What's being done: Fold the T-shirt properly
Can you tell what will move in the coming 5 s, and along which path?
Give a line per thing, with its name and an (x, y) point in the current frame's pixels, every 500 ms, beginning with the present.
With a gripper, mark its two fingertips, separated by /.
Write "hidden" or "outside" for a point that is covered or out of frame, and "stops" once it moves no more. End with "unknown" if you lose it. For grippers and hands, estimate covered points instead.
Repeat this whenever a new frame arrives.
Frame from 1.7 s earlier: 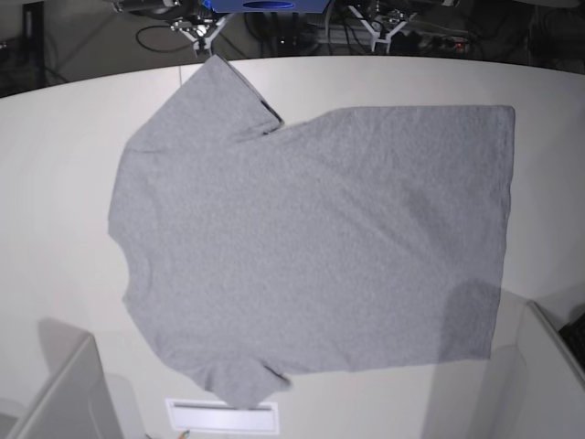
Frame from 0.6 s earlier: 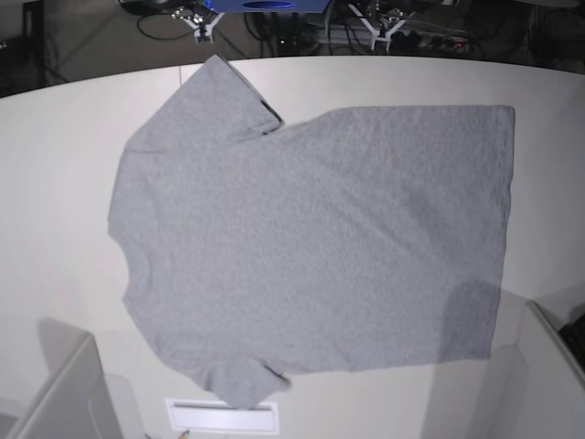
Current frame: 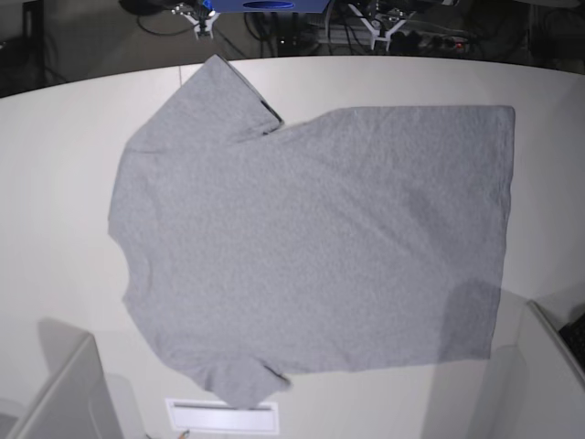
robot's left gripper: (372, 11)/(372, 11) (372, 8)/(372, 8) (373, 8)/(372, 8) outside outside (428, 14)/(428, 14) (442, 67)/(442, 66) (458, 92)/(458, 92) (491, 116)/(450, 118) (518, 108)/(488, 120) (523, 94)/(499, 109)
robot's right gripper: outside/(199, 0) (219, 0)/(218, 0) (212, 0)/(212, 0) outside outside (159, 7)/(159, 7) (118, 89)/(118, 89) (147, 134)/(128, 121) (158, 137)/(141, 123) (170, 136)/(152, 123) (168, 122)/(167, 121)

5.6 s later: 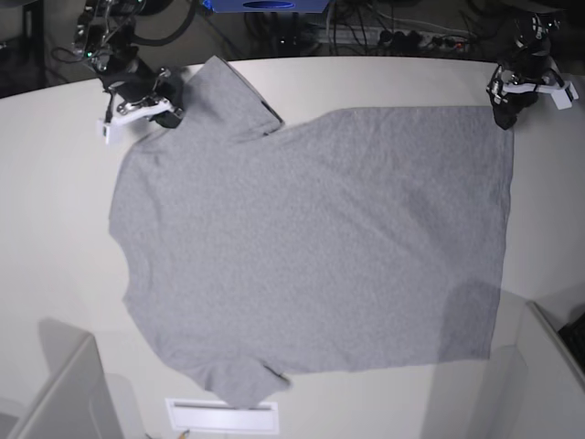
grey T-shirt: (305, 234) (305, 234) (305, 234) (304, 226) (304, 226) (306, 234) (307, 243) (309, 251) (310, 257) (310, 254) (310, 242)
robot's left gripper: (520, 109)/(501, 128) (497, 123)/(489, 130) (494, 124)/(494, 124) (496, 123)/(495, 123) (494, 135)/(493, 136) (483, 146)/(482, 147) (489, 177)/(488, 177) (499, 189)/(498, 189) (523, 171)/(523, 172) (510, 146)/(510, 146) (507, 122)/(506, 122)
robot's right gripper: (170, 123)/(169, 123) (170, 123)/(169, 123) (168, 123)/(168, 123) (165, 110)/(164, 109) (168, 121)/(168, 121) (169, 148)/(169, 148) (166, 192)/(165, 192) (165, 213)/(165, 212) (175, 220)/(174, 220) (168, 195)/(167, 195) (169, 172)/(169, 172)

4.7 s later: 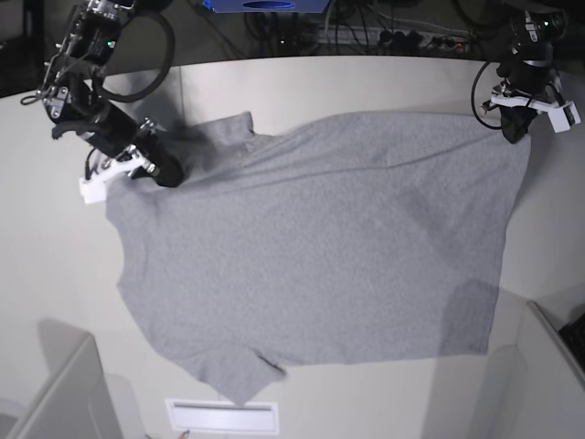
grey T-shirt: (310, 247) (310, 239) (309, 238) (310, 251) (310, 267) (307, 274) stops
robot's left gripper: (510, 139)/(510, 139) (506, 116)/(505, 117) (494, 117)/(493, 117) (487, 157)/(486, 158) (494, 188)/(494, 188) (498, 206)/(497, 207) (498, 215)/(498, 216) (495, 213)/(495, 214) (507, 223)/(493, 243) (518, 254)/(504, 279) (521, 162)/(513, 185)
robot's right gripper: (170, 188)/(170, 187) (175, 170)/(175, 169) (161, 172)/(161, 172) (160, 217)/(160, 216) (174, 248)/(174, 247) (172, 273)/(172, 273) (178, 276)/(177, 275) (173, 272)/(172, 271) (164, 283)/(152, 270) (135, 268)/(124, 253) (127, 198)/(120, 181)

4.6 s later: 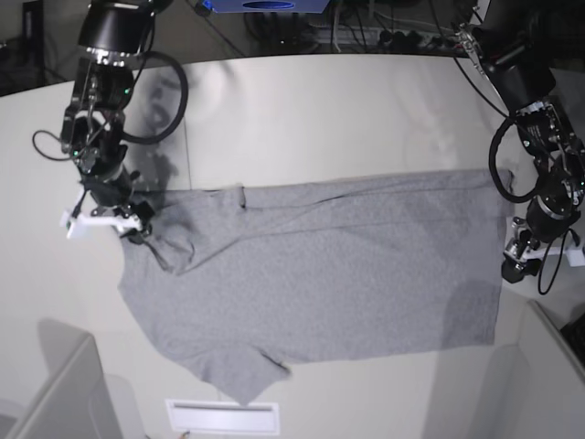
grey T-shirt: (307, 277) (307, 277) (307, 277) (307, 277) (307, 277) (307, 277) (307, 277) (306, 284) (303, 309) (300, 295) (301, 252)
robot's left gripper: (525, 255)/(511, 280) (516, 157)/(512, 174) (512, 162)/(507, 175) (500, 170)/(493, 187) (498, 170)/(493, 184) (495, 173)/(494, 174) (494, 171)/(494, 172) (515, 209)/(514, 210) (525, 286)/(524, 287) (516, 256)/(516, 257) (503, 170)/(502, 171)
robot's right gripper: (136, 245)/(126, 229) (120, 194)/(113, 177) (122, 185)/(115, 168) (121, 184)/(115, 167) (121, 184)/(115, 167) (124, 203)/(119, 186) (112, 200)/(112, 200) (108, 241)/(108, 241) (89, 299)/(89, 298) (93, 265)/(93, 264) (100, 179)/(100, 178)

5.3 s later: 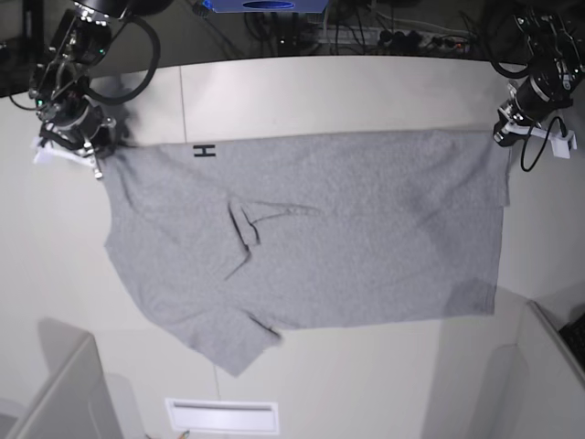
grey T-shirt: (303, 237) (308, 206) (310, 192) (310, 179) stops
robot's left gripper: (500, 142)/(499, 143) (523, 124)/(522, 124) (523, 101)/(522, 101) (517, 88)/(516, 89) (517, 88)/(516, 88) (527, 82)/(508, 95) outside/(575, 134) outside outside outside outside
robot's right gripper: (98, 157)/(98, 157) (99, 124)/(99, 124) (99, 110)/(99, 109) (103, 99)/(103, 99) (104, 93)/(103, 92) (99, 116)/(89, 91) (86, 170)/(77, 144) (129, 282)/(112, 263) (162, 305)/(139, 298) (182, 301)/(158, 297) (197, 295)/(173, 292)

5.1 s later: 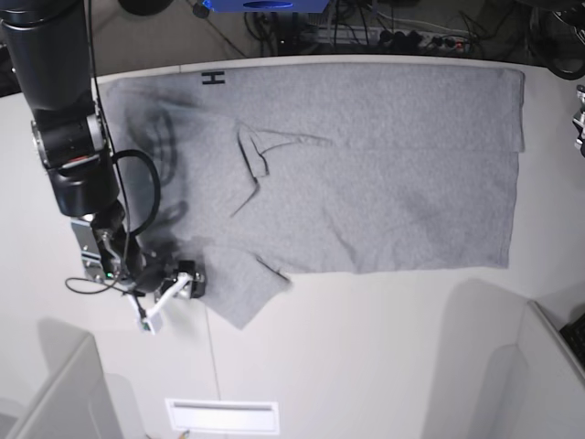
robot's left gripper: outside outside/(580, 160) outside/(580, 160) outside/(581, 162) (563, 176)/(554, 185) (539, 251)/(514, 271) (513, 261)/(485, 272) (492, 267)/(490, 268) stops
robot's right gripper: (197, 293)/(173, 291) (167, 296)/(143, 291) (176, 282)/(152, 279) (172, 275)/(158, 272) (168, 273)/(167, 272) (170, 274)/(169, 274) (170, 274)/(169, 274) (167, 275)/(166, 275) (188, 309)/(159, 303) (209, 315)/(179, 311) (222, 302)/(199, 303)

